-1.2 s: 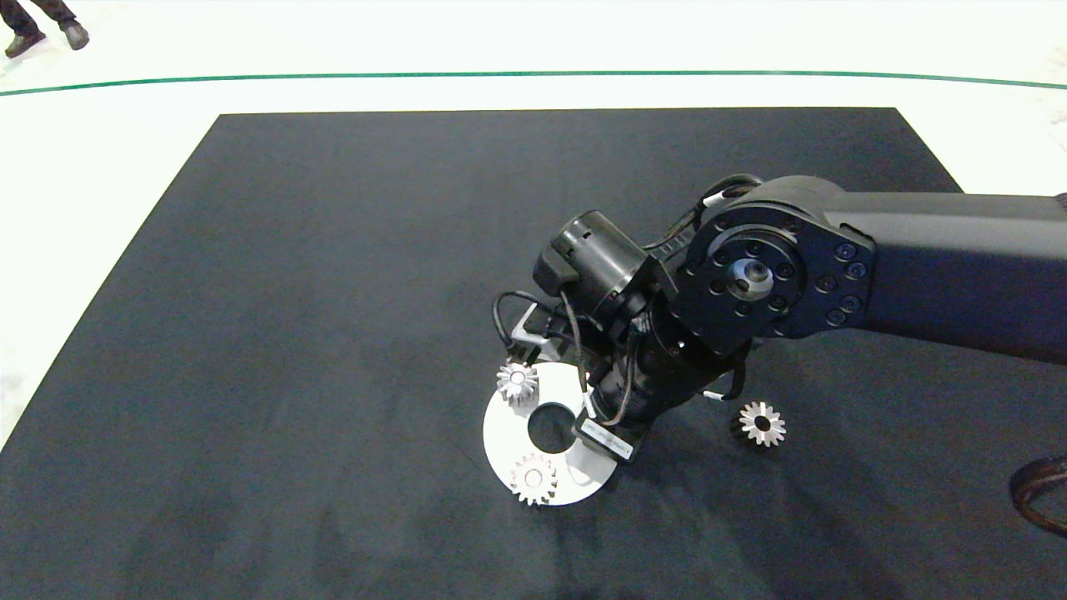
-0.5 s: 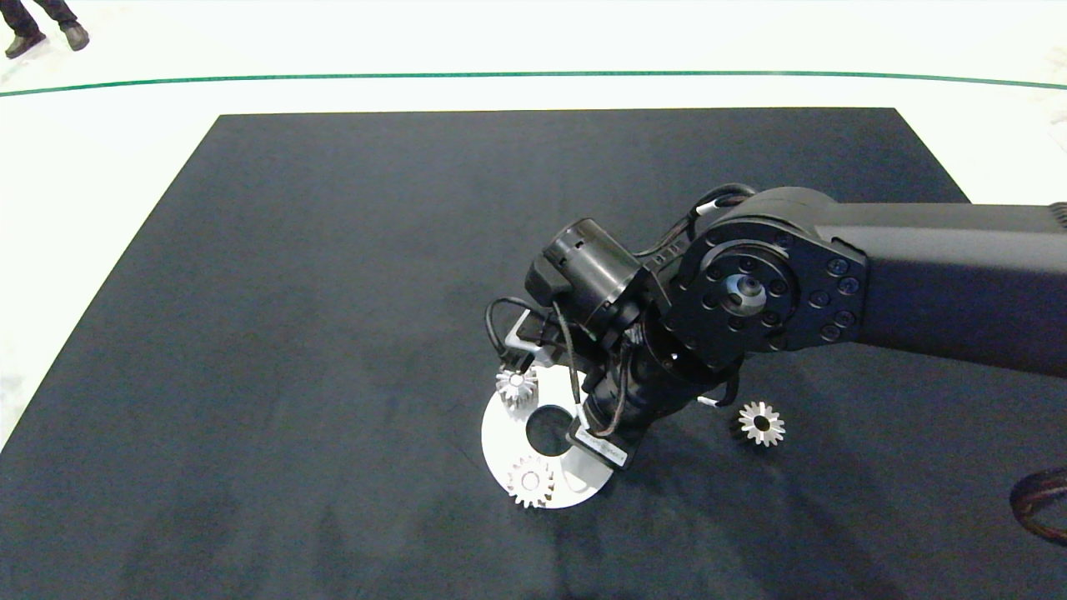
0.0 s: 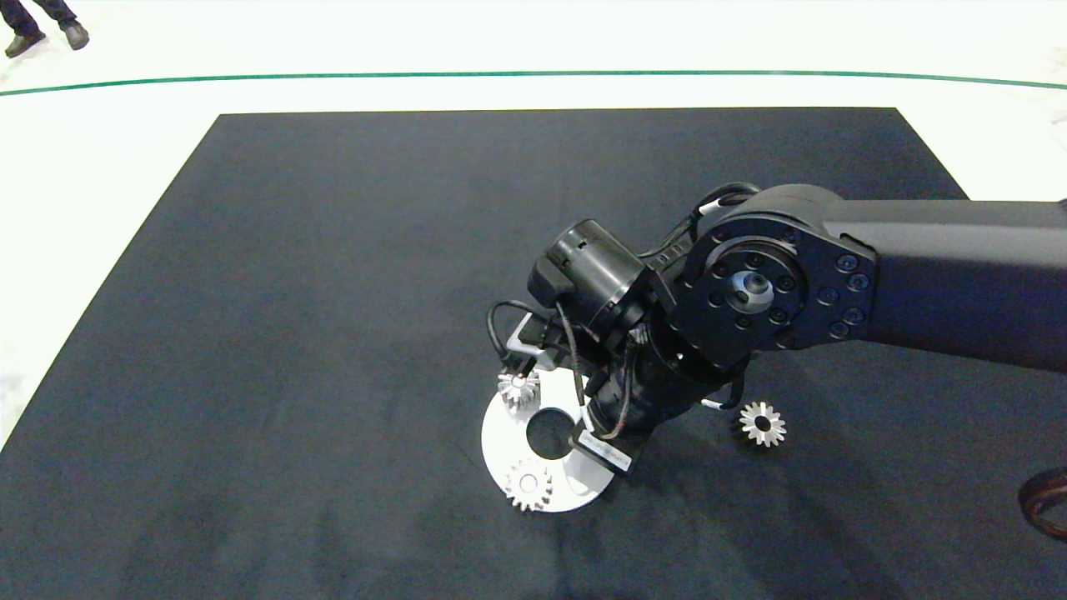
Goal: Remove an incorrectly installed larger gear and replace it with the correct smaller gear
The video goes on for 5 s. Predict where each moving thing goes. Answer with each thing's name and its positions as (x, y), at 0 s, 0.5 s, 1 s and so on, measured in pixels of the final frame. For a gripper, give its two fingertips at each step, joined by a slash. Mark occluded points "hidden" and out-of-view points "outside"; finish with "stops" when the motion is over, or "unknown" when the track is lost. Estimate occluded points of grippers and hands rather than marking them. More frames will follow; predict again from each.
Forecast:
robot's right gripper: (593, 425)/(602, 407) (604, 411)/(607, 404) (643, 376)/(643, 376) (687, 340)/(687, 340) (652, 359)/(675, 333) (647, 384)/(701, 322) (703, 422)/(758, 350) (725, 448)/(775, 378) (732, 454)/(774, 398) (732, 440)/(766, 398) (730, 433)/(756, 402)

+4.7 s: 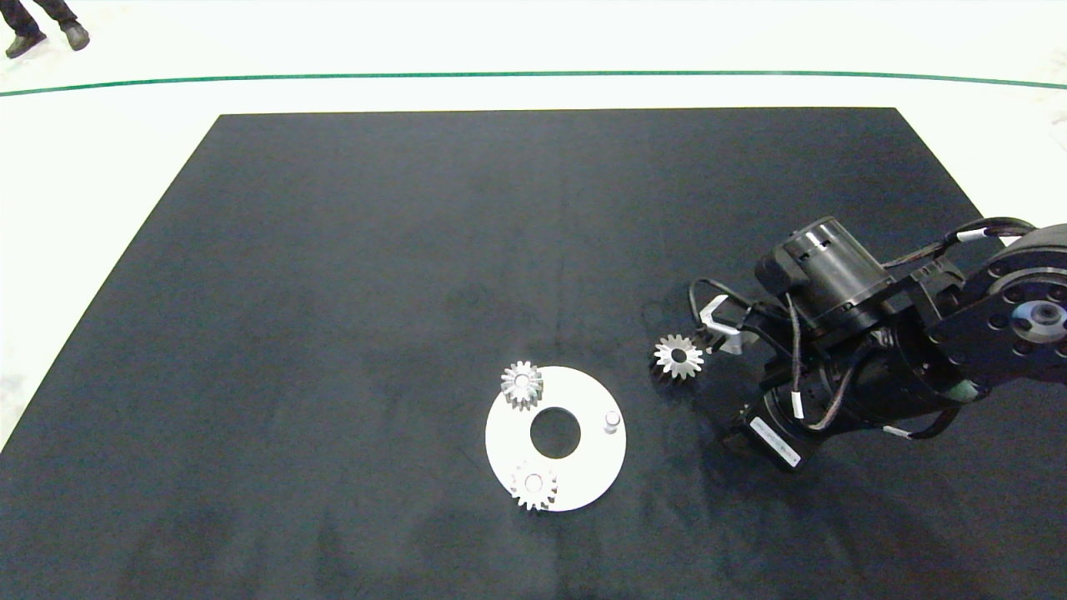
smaller silver gear: (762, 425) (762, 425) (756, 418) (747, 407) hidden hidden hidden hidden hidden hidden hidden
robot's right gripper: (731, 434)/(763, 397) (733, 433)/(756, 406) (742, 434)/(756, 416) (715, 401)/(727, 384) (633, 379)/(644, 360) (599, 419)/(610, 399) (595, 426)/(605, 407) (601, 420)/(611, 401) stops

